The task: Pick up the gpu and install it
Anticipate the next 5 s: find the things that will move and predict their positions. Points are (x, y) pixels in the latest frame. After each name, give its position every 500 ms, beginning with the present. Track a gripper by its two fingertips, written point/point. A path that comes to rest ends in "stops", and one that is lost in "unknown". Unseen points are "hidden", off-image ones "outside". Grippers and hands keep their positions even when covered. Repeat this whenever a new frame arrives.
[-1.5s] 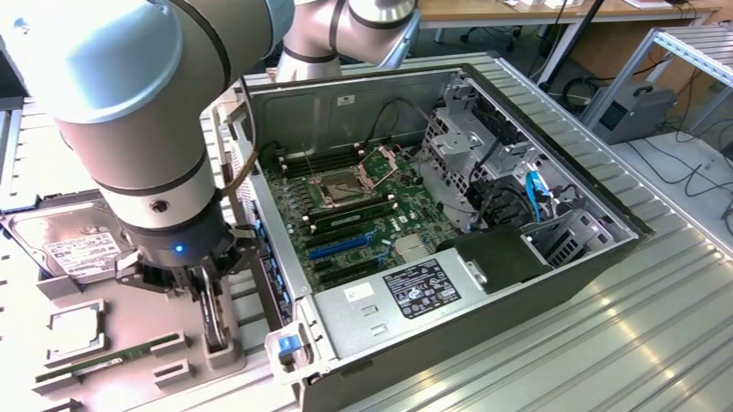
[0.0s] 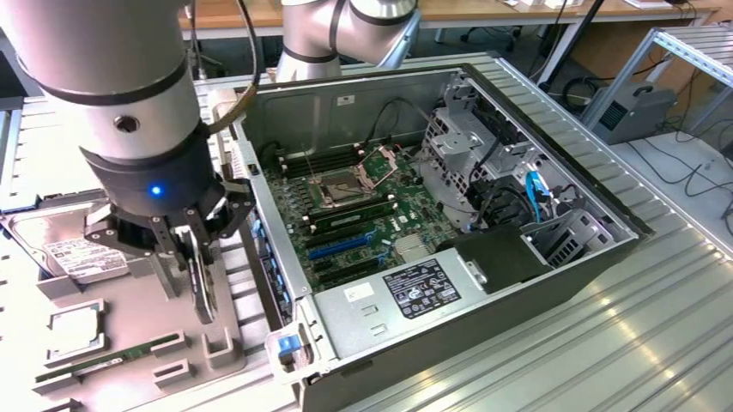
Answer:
graphics card with black fan: (198, 276) (193, 259) (188, 243) (182, 224) (171, 191) (172, 184) (178, 175) (201, 169) (224, 164) (239, 160) (254, 156)
gripper: (207, 256)/(189, 261) (200, 237)/(181, 241) (196, 223)/(175, 228) (189, 202)/(167, 207) (180, 174)/(156, 178) (175, 159)/(150, 163) (188, 156)/(163, 160) (219, 151)/(195, 155) (235, 148)/(212, 152) (246, 146)/(224, 150) (259, 144)/(237, 147)

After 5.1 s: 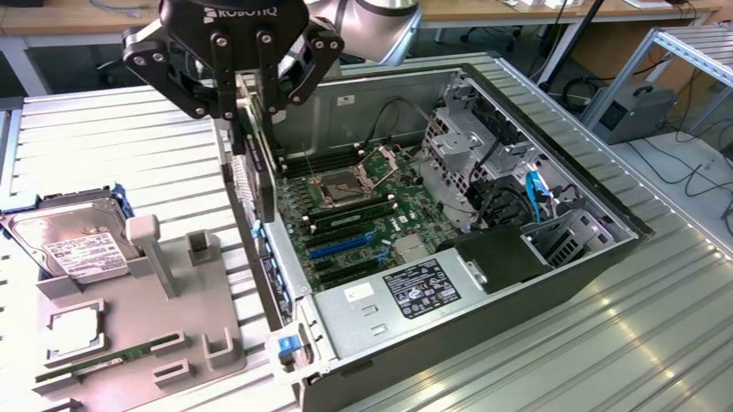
graphics card with black fan: (257, 156) (296, 150) (339, 143) (380, 135) (407, 129) (422, 126) (429, 124) (438, 122) (449, 119) stops
gripper: (263, 143)/(241, 147) (302, 136)/(282, 139) (352, 127)/(334, 130) (390, 120)/(373, 123) (413, 116)/(397, 119) (429, 113)/(413, 116) (436, 112)/(421, 114) (442, 111)/(427, 113) (457, 109)/(442, 111) stops

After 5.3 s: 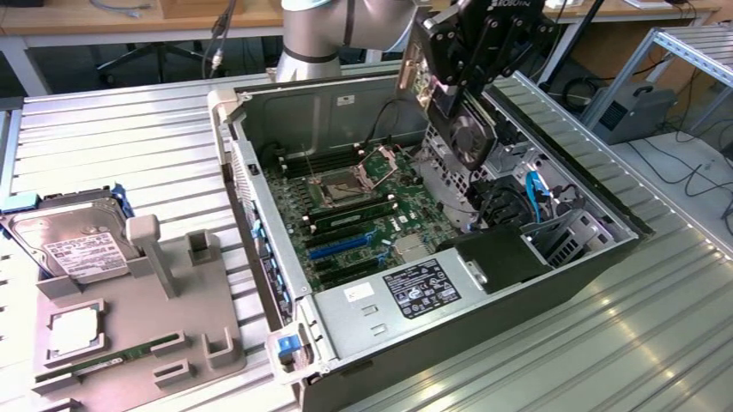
graphics card with black fan: (457, 117) (466, 113) (476, 110) (487, 108) (484, 108) (482, 109) (480, 110) (478, 111) stops
gripper: (463, 108)/(448, 110) (473, 106)/(460, 108) (484, 103)/(471, 106) (496, 101)/(483, 103) (500, 97)/(487, 99) (494, 92)/(482, 94) (493, 97)/(480, 99) (486, 110)/(475, 112) (483, 116)/(472, 118) stops

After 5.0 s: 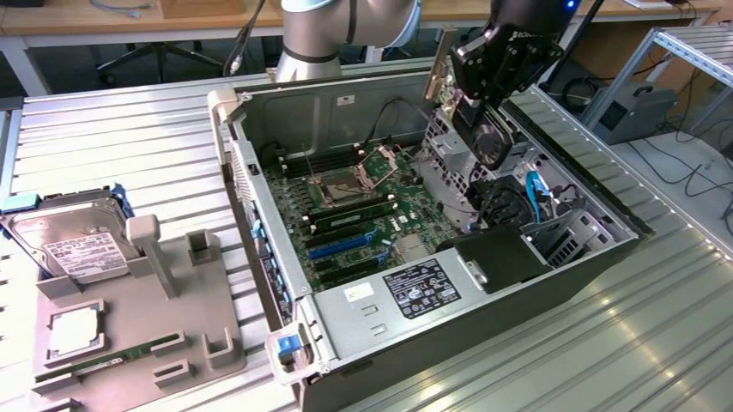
graphics card with black fan: (474, 116) (468, 116) (464, 115) (460, 115) (457, 114) (455, 115) (451, 117) (449, 120) (448, 122) stops
gripper: (483, 116)/(472, 118) (482, 115)/(471, 119) (479, 114)/(471, 119) (478, 114)/(470, 120) (476, 114)/(470, 121) (474, 114)/(471, 121) (471, 114)/(471, 123) stops

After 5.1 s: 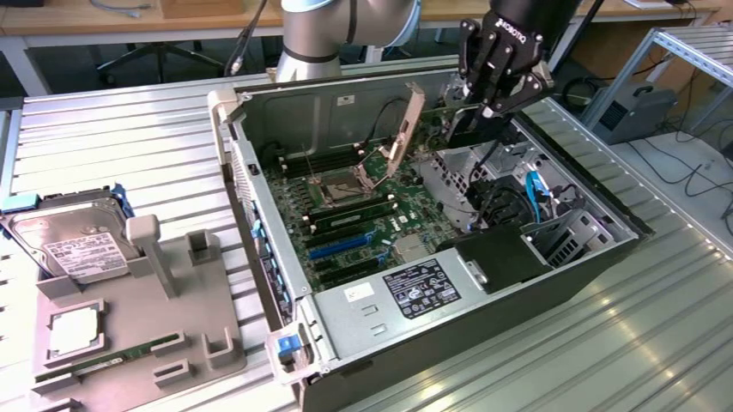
graphics card with black fan: (448, 128) (449, 131) (445, 134) (438, 137) (431, 139) (424, 140) (417, 142) (410, 144) (405, 146) (401, 149) (398, 152)
gripper: (467, 117)/(475, 126) (469, 119)/(477, 128) (461, 122)/(469, 132) (456, 125)/(463, 135) (454, 126)/(461, 135) (439, 128)/(446, 138) (431, 129)/(438, 139) (425, 130)/(432, 140) (421, 131)/(428, 141) (415, 132)/(422, 142) (411, 140)/(417, 151)

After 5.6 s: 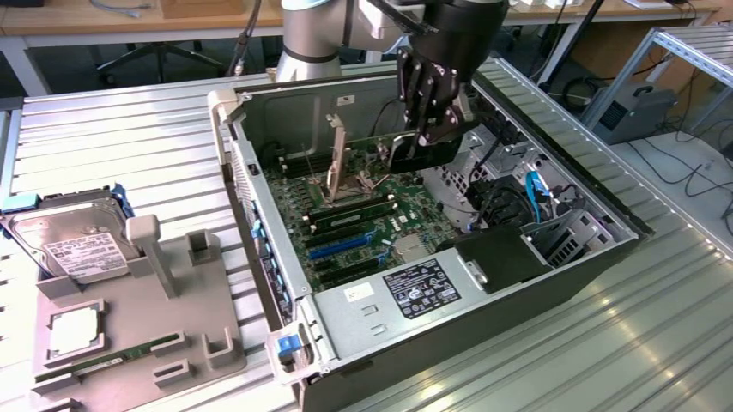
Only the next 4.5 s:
graphics card with black fan: (393, 156) (391, 160) (390, 166) (387, 173) (385, 181) (382, 188) (379, 195) (372, 197) (366, 199) (362, 201)
gripper: (410, 143)/(416, 153) (409, 147)/(415, 157) (408, 149)/(414, 159) (407, 153)/(413, 163) (401, 168)/(407, 178) (397, 178)/(403, 188) (395, 182)/(401, 192) (388, 184)/(394, 194) (380, 186)/(385, 196) (375, 192)/(380, 202)

